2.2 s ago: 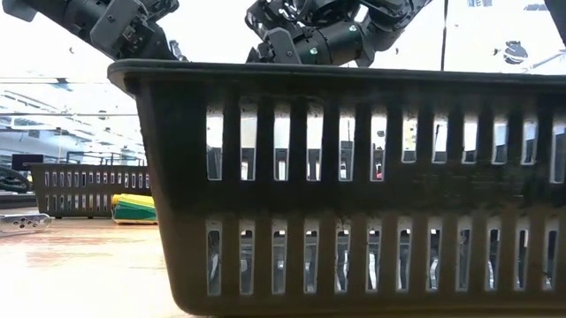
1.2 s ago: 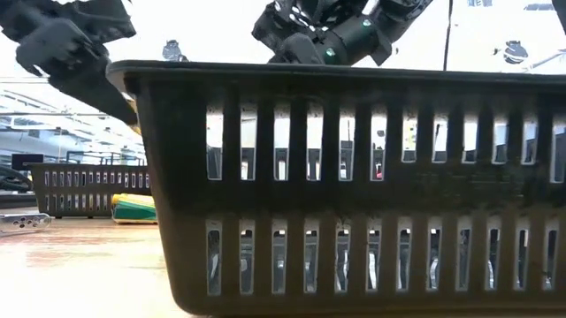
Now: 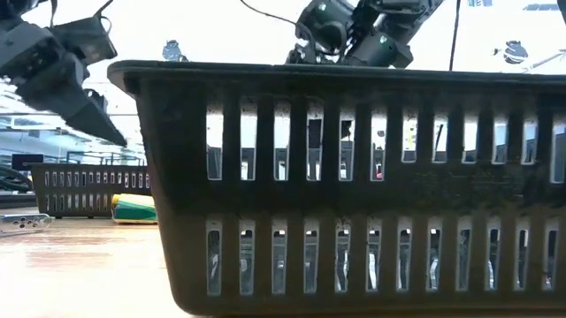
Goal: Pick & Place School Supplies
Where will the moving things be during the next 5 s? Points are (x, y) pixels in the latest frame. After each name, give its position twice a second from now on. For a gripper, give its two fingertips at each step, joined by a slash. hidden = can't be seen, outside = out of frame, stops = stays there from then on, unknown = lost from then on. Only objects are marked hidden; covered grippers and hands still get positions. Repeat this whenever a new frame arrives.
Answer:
yellow and green crayon box: hidden hidden hidden hidden hidden (247, 154) (192, 134) (161, 134) (154, 140) (145, 168) (140, 185)
robot's left gripper: (128, 142)/(114, 131) (150, 113)/(145, 104) (155, 113)/(151, 103) (156, 113)/(152, 104) (156, 113)/(151, 104) (156, 112)/(152, 104) (156, 112)/(151, 104) (156, 112)/(151, 104) (157, 111)/(151, 104) (156, 101)/(150, 92) (155, 102)/(148, 94)
robot's right gripper: (286, 166)/(281, 165) (322, 200)/(315, 200) (314, 214)/(307, 213) (306, 215)/(304, 215) (304, 202)/(303, 202) (253, 131)/(252, 131) (200, 141)/(200, 141) (176, 144)/(176, 144) (171, 137)/(171, 138) (170, 136)/(171, 137) (201, 143)/(200, 142)

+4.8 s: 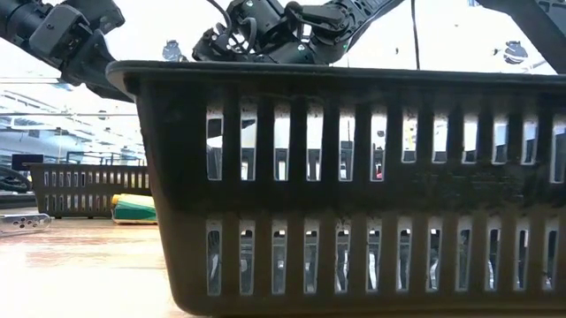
yellow and green crayon box: hidden hidden hidden hidden hidden hidden (240, 139) (216, 124) (198, 120) (195, 119) (183, 122)
robot's left gripper: (155, 102)/(149, 93) (155, 103)/(144, 91) (155, 104)/(143, 93) (157, 101)/(146, 90) (157, 101)/(147, 90) (157, 101)/(147, 91) (160, 97)/(149, 86) (163, 95)/(153, 82) (183, 104)/(179, 94) (187, 99)/(185, 91) (186, 96)/(186, 95)
robot's right gripper: (172, 139)/(174, 138) (258, 153)/(250, 154) (285, 185)/(267, 183) (300, 220)/(282, 212) (289, 215)/(287, 214) (298, 199)/(296, 199) (254, 139)/(254, 139) (220, 122)/(220, 122) (207, 111)/(207, 111) stops

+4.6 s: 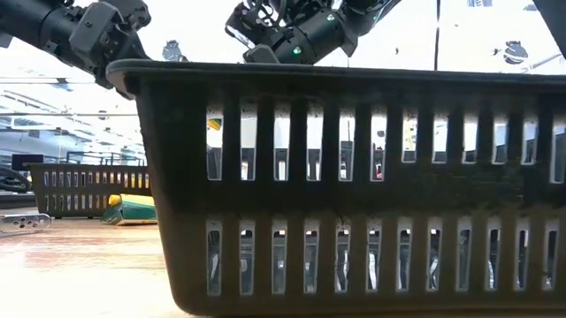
yellow and green crayon box: (195, 119) (180, 123) (166, 126) (152, 130) (110, 146) (108, 163) (106, 179) stops
robot's left gripper: (187, 98)/(185, 91) (186, 96)/(186, 95) (181, 102)/(181, 101) (150, 126)/(150, 126) (112, 151)/(111, 151) (119, 154)/(111, 149) (137, 126)/(130, 117) (151, 106)/(147, 93) (161, 94)/(157, 78) (162, 90)/(159, 73) (162, 89)/(159, 73)
robot's right gripper: (207, 111)/(207, 111) (207, 112)/(208, 112) (207, 113)/(208, 113) (233, 128)/(233, 128) (266, 127)/(265, 127) (264, 123)/(263, 125) (254, 111)/(247, 119) (219, 166)/(214, 170) (208, 187)/(204, 187) (205, 215)/(202, 212) (205, 216)/(203, 215)

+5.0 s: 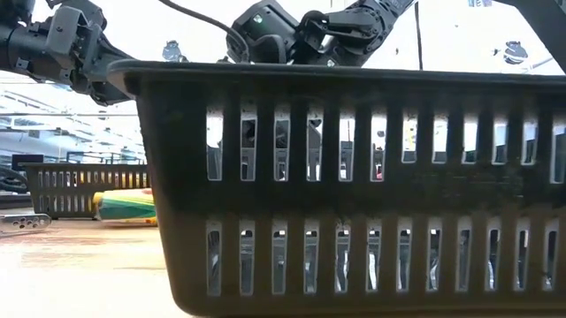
yellow and green crayon box: (141, 206) (144, 174) (146, 141) (159, 124) (137, 141) (132, 127) (128, 139) (126, 171) stops
robot's left gripper: (162, 89)/(159, 73) (162, 90)/(159, 74) (161, 94)/(158, 79) (162, 93)/(157, 78) (162, 93)/(157, 77) (162, 93)/(157, 77) (162, 93)/(157, 78) (161, 95)/(157, 81) (161, 96)/(151, 79) (163, 95)/(150, 77) (196, 106)/(188, 94)
robot's right gripper: (205, 216)/(203, 215) (212, 218)/(211, 218) (201, 146)/(200, 147) (187, 129)/(188, 129) (170, 144)/(171, 144) (163, 133)/(164, 134) (162, 131)/(164, 134) (177, 145)/(178, 147) (251, 161)/(249, 160) (360, 168)/(357, 169) (395, 196)/(390, 194)

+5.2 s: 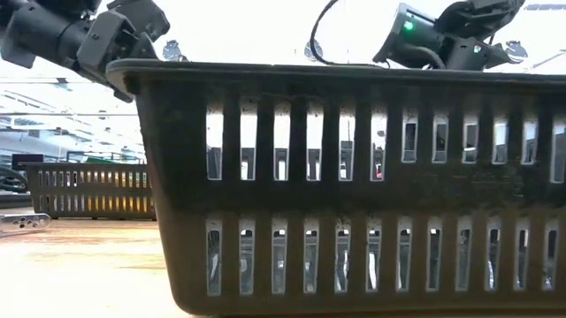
blue eraser: hidden hidden hidden hidden (389, 175) (383, 53) (423, 141) (370, 217) (349, 246) stops
black slotted plastic basket: (363, 188) (363, 188) (363, 188) (363, 188) (363, 188) (363, 188) (363, 188) (366, 187) (372, 186) (378, 185) (378, 185)
robot's left gripper: (209, 110)/(202, 99) (219, 117)/(213, 105) (219, 118)/(212, 107) (218, 119)/(212, 108) (218, 120)/(211, 109) (218, 120)/(212, 110) (216, 123)/(211, 114) (215, 125)/(210, 115) (215, 125)/(210, 115) (213, 129)/(207, 120) (214, 128)/(209, 121)
robot's right gripper: (398, 199)/(394, 196) (405, 201)/(400, 200) (407, 231)/(402, 228) (400, 227)/(399, 225) (380, 174)/(378, 174) (373, 55)/(367, 62) (404, 128)/(393, 137) (408, 102)/(365, 146) (298, 125)/(285, 141) (290, 180)/(289, 179) (282, 202)/(282, 201)

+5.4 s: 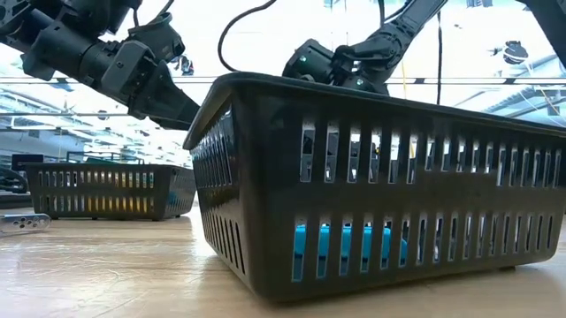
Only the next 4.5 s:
robot's right gripper: (277, 197)/(277, 197) (273, 212)/(275, 210) (274, 211)/(274, 210) (290, 157)/(290, 156) (338, 101)/(337, 101) (291, 136)/(291, 136) (278, 170)/(270, 176) (265, 210)/(257, 208) (259, 227)/(255, 223) (259, 225)/(258, 223)

